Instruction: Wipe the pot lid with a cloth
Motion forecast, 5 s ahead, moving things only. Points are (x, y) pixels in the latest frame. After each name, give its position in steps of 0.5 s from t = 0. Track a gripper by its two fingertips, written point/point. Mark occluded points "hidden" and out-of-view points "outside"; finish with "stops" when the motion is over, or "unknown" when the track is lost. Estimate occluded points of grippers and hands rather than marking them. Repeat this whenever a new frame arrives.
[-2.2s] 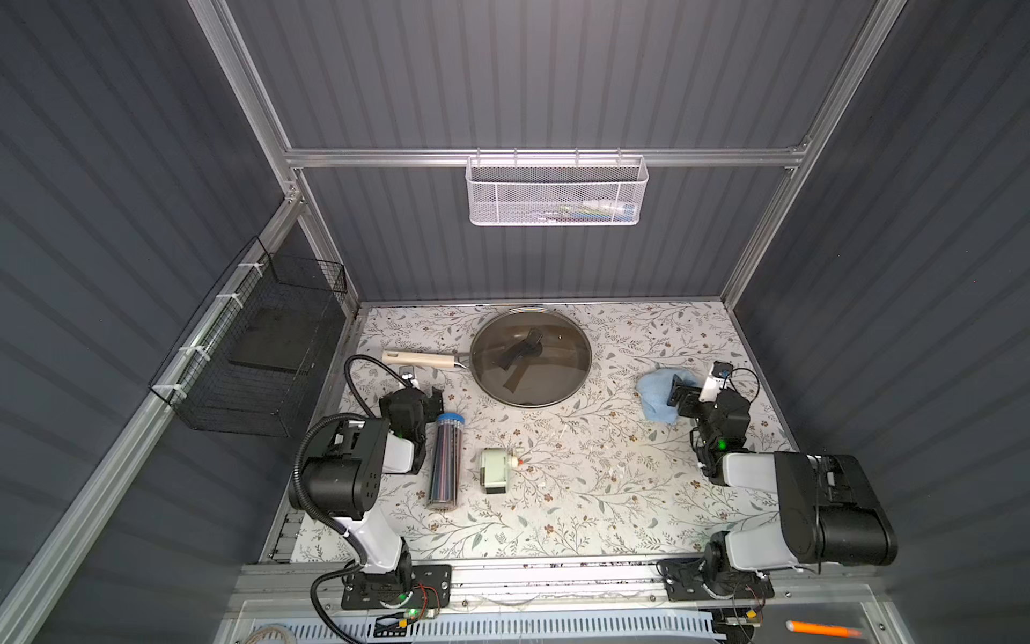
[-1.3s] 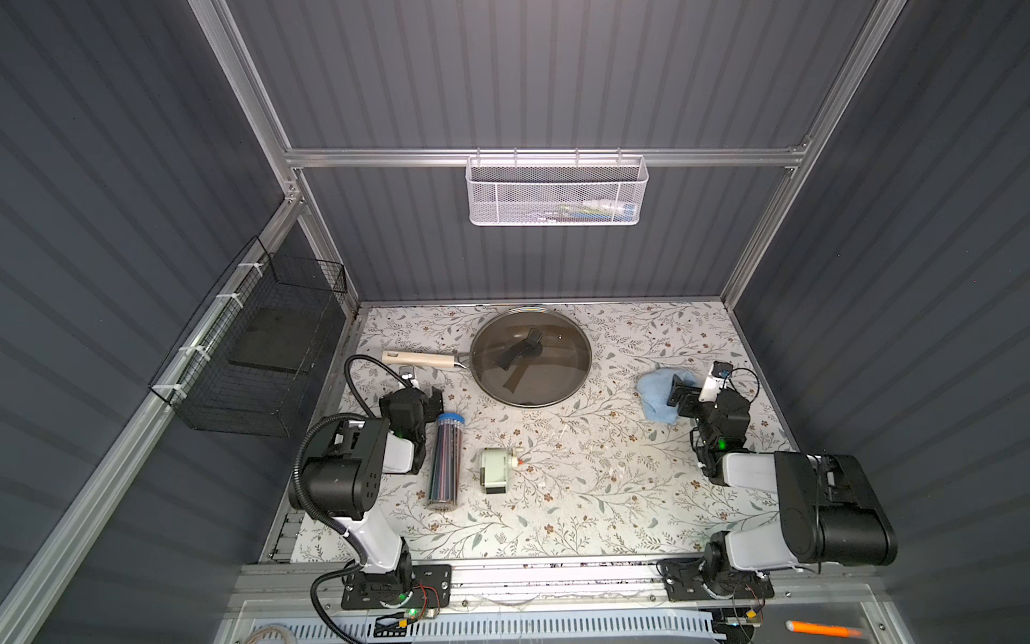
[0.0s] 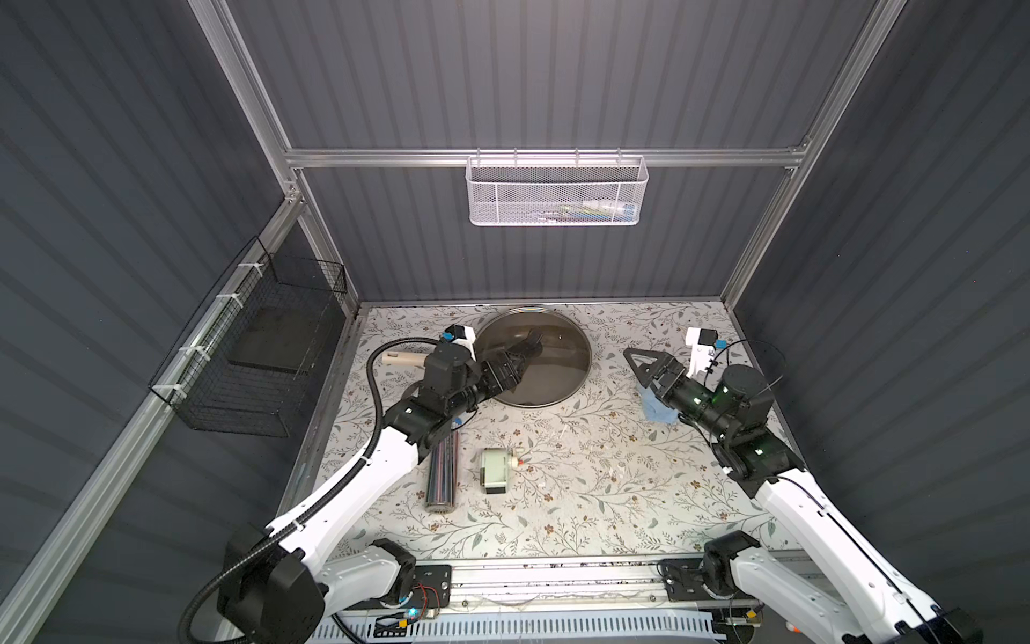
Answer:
glass pot lid: (531, 357) (531, 357) (531, 357) (531, 357) (531, 357) (531, 352) (535, 339) (541, 334) (549, 332) (567, 317) (592, 291)
light blue cloth: (671, 396) (671, 396) (671, 396) (671, 396) (671, 396) (671, 397) (671, 399) (662, 400) (655, 377) (635, 337) (600, 298)
left gripper: (507, 351)/(526, 365) (518, 348)/(535, 359) (523, 348)/(539, 357) (520, 350)/(535, 359) (522, 349)/(532, 357) (523, 345)/(531, 353) (528, 331)/(535, 339) (533, 325)/(539, 333) (540, 322)/(545, 330) (555, 308)/(558, 316) (574, 287)/(575, 296)
right gripper: (642, 382)/(624, 349) (643, 367)/(637, 339) (650, 359)/(653, 336) (656, 364)/(663, 342) (650, 368)/(658, 347) (647, 371)/(657, 351) (648, 380)/(664, 366) (650, 385)/(662, 378) (651, 361)/(657, 356) (634, 325)/(638, 319) (602, 290)/(604, 283)

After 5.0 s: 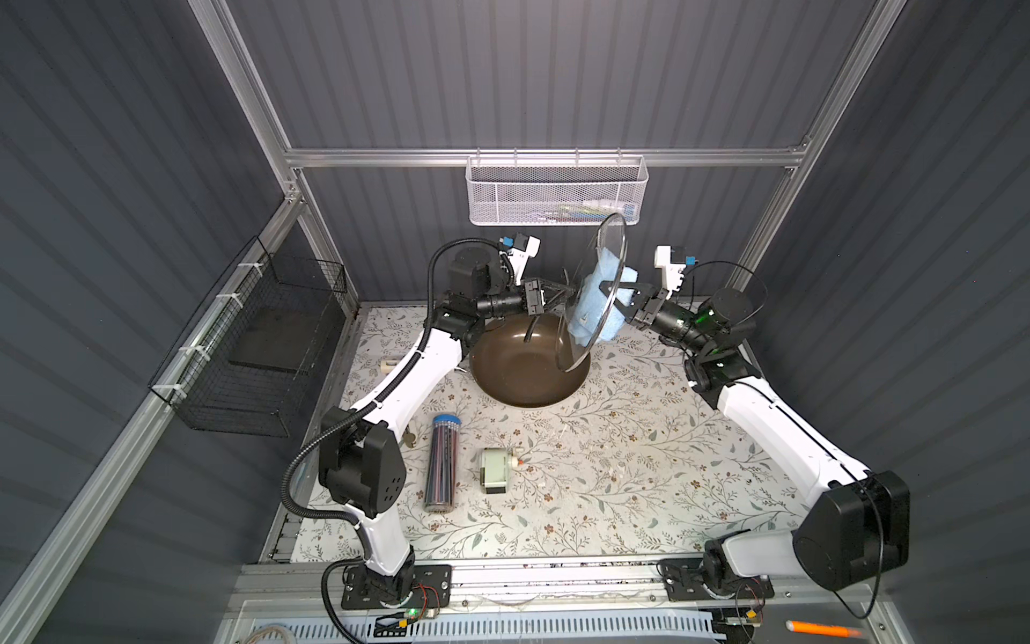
glass pot lid: (592, 291) (589, 282) (586, 277) (591, 266) (588, 267) (584, 280) (581, 293) (560, 347) (574, 374) (576, 374) (584, 336)
light blue cloth: (600, 298) (603, 278) (604, 270) (594, 321) (607, 255) (629, 264) (652, 279) (655, 291) (594, 316) (622, 352) (605, 378)
left gripper: (575, 287)/(575, 296) (572, 280)/(572, 288) (570, 276)/(570, 284) (573, 263)/(573, 271) (570, 265)/(570, 273) (568, 277)/(569, 285) (566, 288)/(568, 298) (553, 338)/(559, 345) (567, 366)/(575, 373) (573, 367)/(581, 374) (582, 334)/(590, 340)
right gripper: (602, 290)/(603, 283) (600, 264)/(602, 258) (594, 255)/(597, 249) (581, 307)/(584, 301) (594, 239)/(597, 233) (623, 247)/(627, 242) (652, 262)/(657, 258) (647, 272)/(651, 267) (590, 298)/(593, 293) (612, 338)/(614, 332) (600, 358)/(601, 352)

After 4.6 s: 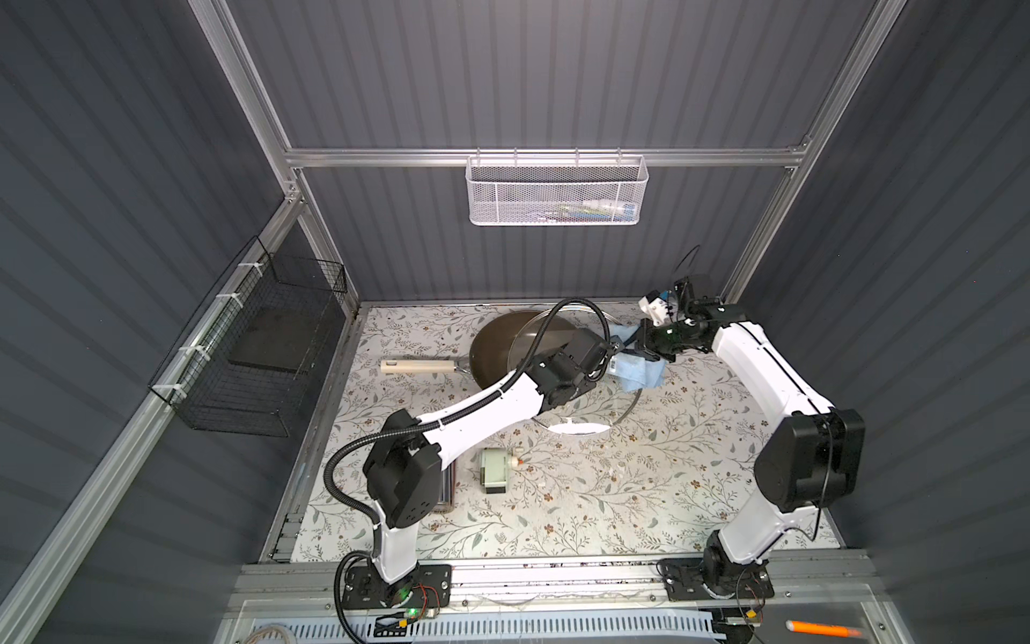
glass pot lid: (576, 372) (586, 327) (588, 323) (606, 356) (615, 383) (608, 403) (611, 418) (622, 432) stops
light blue cloth: (637, 359) (597, 383) (604, 371) (616, 324) (610, 314) (604, 332) (639, 343) (700, 348) (735, 358) (732, 372) (730, 374)
left gripper: (575, 365)/(583, 372) (584, 326)/(592, 332) (585, 320)/(594, 325) (600, 349)/(607, 356) (609, 374)/(615, 382) (606, 392)/(614, 399) (611, 405)/(619, 411) (620, 413)/(628, 420) (629, 420)/(636, 426) stops
right gripper: (624, 346)/(626, 340) (593, 361)/(595, 355) (611, 348)/(613, 342) (614, 308)/(617, 303) (602, 301)/(605, 296) (602, 319)/(604, 313) (638, 330)/(640, 324) (698, 336)/(701, 331) (734, 346)/(738, 341) (735, 359)/(738, 353) (733, 361)/(736, 355)

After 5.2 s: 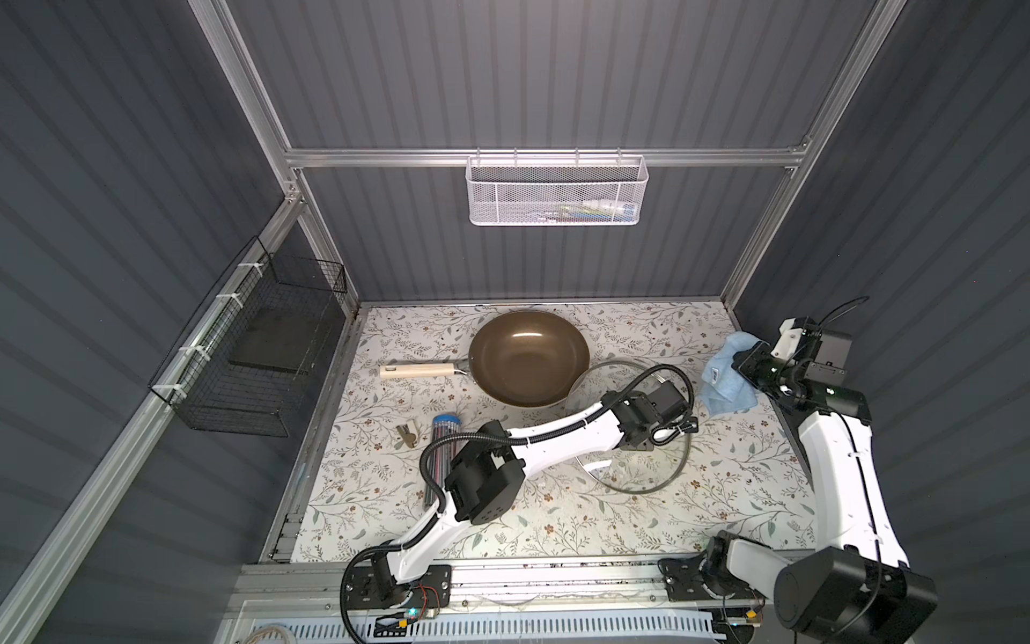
glass pot lid: (629, 428) (623, 432) (619, 433) (616, 433) (616, 433) (616, 431) (617, 431) (629, 428) (654, 415) (648, 407) (626, 382)
light blue cloth: (729, 375) (726, 376) (723, 378) (720, 381) (718, 384) (714, 387) (710, 386) (689, 369) (637, 336) (604, 346) (661, 345)
left gripper: (633, 420)/(639, 427) (628, 423)/(636, 431) (620, 417)/(637, 426) (613, 411)/(635, 419) (612, 420)/(630, 429) (610, 422)/(623, 432) (609, 423)/(618, 433) (621, 420)/(629, 429) (644, 407)/(652, 415) (640, 399)/(648, 407) (623, 374)/(631, 380)
right gripper: (732, 362)/(736, 356) (730, 364)/(733, 357) (726, 364)/(730, 357) (724, 365)/(727, 358) (721, 367)/(724, 360) (717, 369)/(720, 363) (712, 368)/(716, 362) (688, 352)/(691, 346) (630, 328)/(632, 322) (604, 344)/(604, 338) (657, 340)/(658, 333)

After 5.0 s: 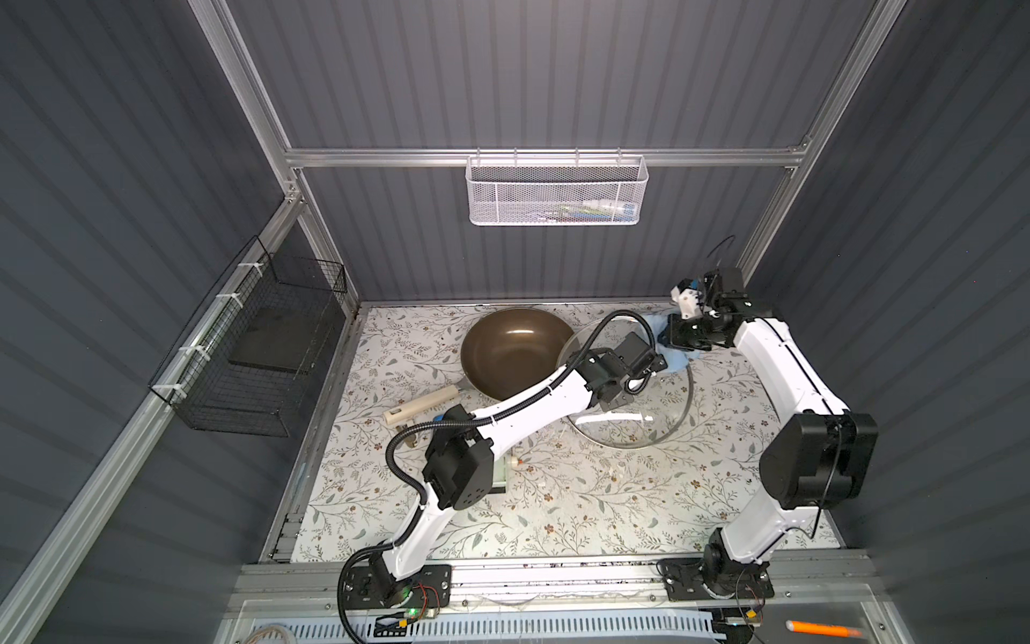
glass pot lid: (626, 382) (605, 344) (593, 310) (586, 293) (587, 293) (584, 283) (592, 267) (595, 290) (613, 332) (630, 361) (627, 359)
light blue cloth: (661, 345) (644, 365) (614, 367) (599, 366) (597, 369) (591, 362) (634, 341) (652, 325) (630, 320) (600, 329) (615, 329)
left gripper: (623, 374)/(631, 380) (605, 343)/(613, 348) (594, 312)/(603, 316) (588, 296)/(598, 299) (589, 295)/(599, 298) (586, 287)/(595, 290) (586, 274)/(595, 275) (591, 290)/(600, 293) (605, 328)/(613, 334) (619, 354)/(626, 361) (616, 353)/(623, 360)
right gripper: (657, 340)/(658, 333) (637, 358)/(639, 352) (613, 360)/(615, 354) (599, 360)/(601, 354) (592, 367)/(595, 361) (584, 369)/(587, 362) (623, 343)/(626, 337) (647, 322)/(650, 316) (627, 312)/(630, 306) (597, 326)/(598, 320) (612, 327)/(614, 321)

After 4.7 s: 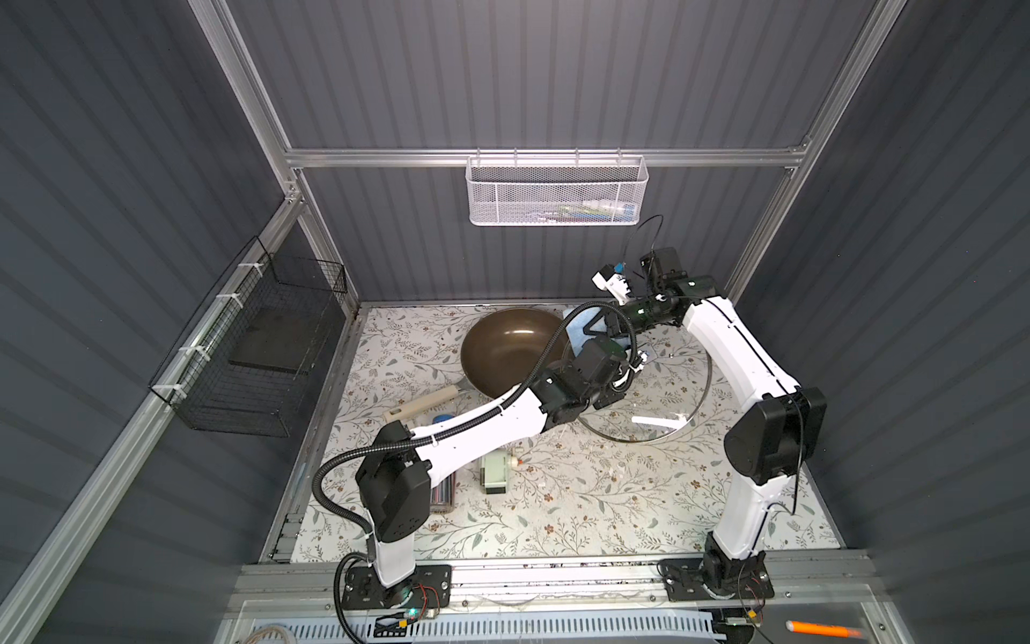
glass pot lid: (637, 372) (620, 351) (603, 330) (573, 321) (553, 328) (546, 339) (537, 341) (525, 343) (525, 352) stops
light blue cloth: (587, 333) (633, 327) (679, 320) (680, 333) (679, 337) (679, 344) (675, 358) (668, 373) stops
left gripper: (624, 364)/(631, 372) (610, 345)/(617, 352) (595, 327)/(603, 332) (565, 317)/(573, 323) (546, 325)/(554, 331) (540, 334)/(548, 340) (531, 335)/(539, 342) (520, 338)/(528, 344) (518, 345)/(526, 352) stops
right gripper: (584, 332)/(586, 325) (630, 324)/(632, 318) (676, 316)/(679, 311) (680, 317)/(683, 312) (678, 322)/(681, 317) (677, 329)/(680, 324) (672, 342)/(675, 337) (665, 356)/(668, 351) stops

